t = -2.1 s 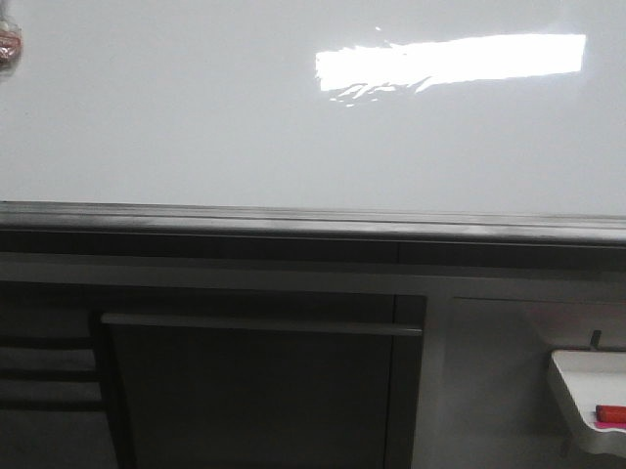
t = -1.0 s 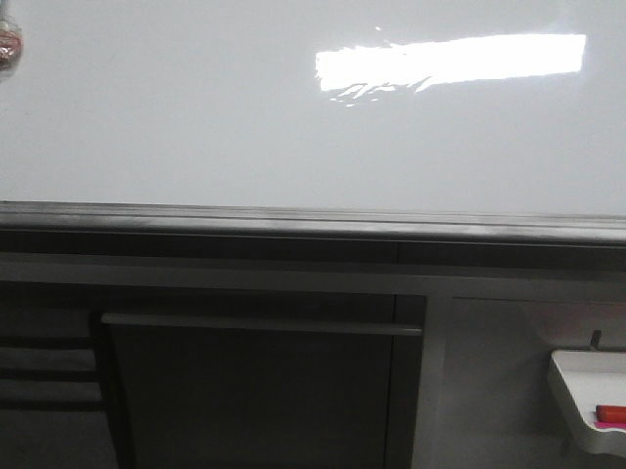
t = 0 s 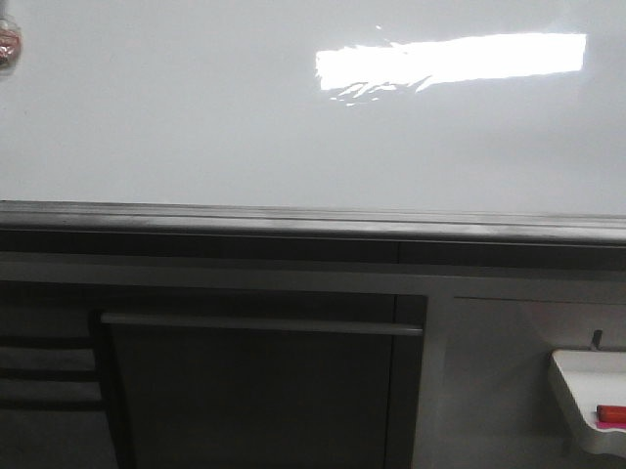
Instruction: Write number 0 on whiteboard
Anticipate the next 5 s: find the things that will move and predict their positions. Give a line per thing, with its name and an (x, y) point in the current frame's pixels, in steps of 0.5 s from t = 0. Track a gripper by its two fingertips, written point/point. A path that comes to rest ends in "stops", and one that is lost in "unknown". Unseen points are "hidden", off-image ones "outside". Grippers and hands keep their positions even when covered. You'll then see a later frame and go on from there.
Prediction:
black marker with taped red magnet: (4, 41) (4, 41) (4, 41) (4, 41) (4, 41) (5, 37) (10, 18) (98, 29) (239, 62) (290, 75) (288, 76)
left gripper: outside outside outside outside (25, 45)/(20, 104) (24, 45)/(14, 93) (9, 56)/(4, 57) (68, 104)/(63, 71) (167, 183)/(174, 131) (198, 213)/(217, 156) (196, 213)/(214, 157)
right gripper: outside outside outside outside outside outside outside outside (577, 35)/(514, 4) (492, 33)/(446, 2) (427, 50)/(401, 15)

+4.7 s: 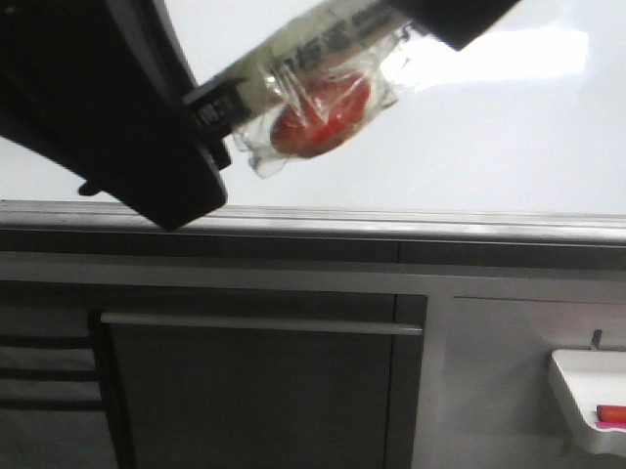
black marker with taped red magnet: (290, 75) (287, 76) (286, 76) (285, 76) (303, 2) hidden hidden (432, 42) (426, 59) (440, 59) (400, 55)
left gripper: (198, 213)/(216, 156) (194, 213)/(213, 157) (194, 213)/(212, 157) (219, 201)/(227, 119) outside outside outside outside outside outside outside
right gripper: (435, 31)/(401, 0) (421, 62)/(401, 24) (416, 65)/(399, 28) (415, 65)/(399, 27) (465, 0)/(435, 0) outside outside (489, 43)/(464, 28) (481, 56)/(455, 42) (499, 49)/(471, 35) (457, 45)/(429, 32)

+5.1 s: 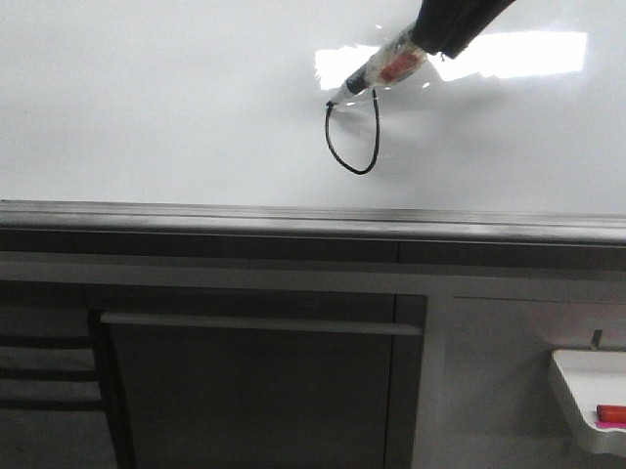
black marker with taped red magnet: (389, 62) (430, 0) hidden (308, 0) (251, 0) (155, 0) (59, 0) (24, 21) (64, 60) (61, 67) (61, 68)
left gripper: outside outside (140, 24)/(156, 0) (246, 36)/(251, 0) (237, 34)/(234, 0) (151, 23)/(144, 0) (65, 12)/(54, 0) (32, 66)/(18, 57) (84, 97)/(67, 103) (83, 106)/(76, 78) outside

